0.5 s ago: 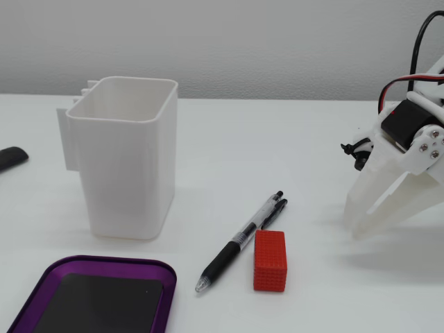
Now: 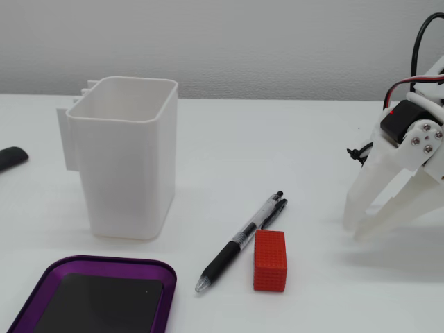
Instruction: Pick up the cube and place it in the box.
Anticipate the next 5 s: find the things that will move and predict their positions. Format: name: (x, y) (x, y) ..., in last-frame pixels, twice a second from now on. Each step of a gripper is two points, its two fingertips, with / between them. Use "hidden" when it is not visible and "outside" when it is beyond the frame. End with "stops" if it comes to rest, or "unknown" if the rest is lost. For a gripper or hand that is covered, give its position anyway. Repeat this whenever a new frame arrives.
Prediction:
red cube: (270, 261) (270, 261) (270, 261) (277, 260) (284, 260) (277, 241) (212, 184) (148, 243) (107, 301) (97, 301) (53, 322)
white robot gripper: (349, 229)/(357, 239) (305, 234)/(345, 235) (260, 239)/(334, 232) (262, 247)/(325, 242) (264, 256)/(315, 252) (253, 242)/(298, 242) (184, 176)/(238, 186) (111, 230)/(181, 235) (69, 298)/(136, 301) (64, 298)/(125, 301) (61, 292)/(117, 301)

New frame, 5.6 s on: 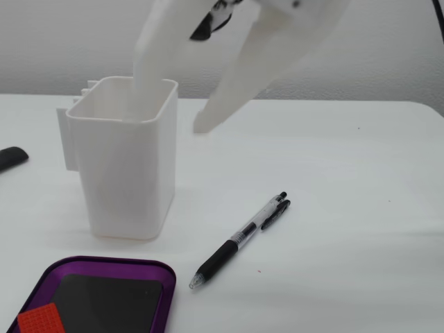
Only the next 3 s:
white robot gripper: (141, 118)/(198, 131) (318, 71)/(361, 92) (327, 134)/(351, 164) (340, 221)/(363, 239) (355, 231)/(364, 239) stops

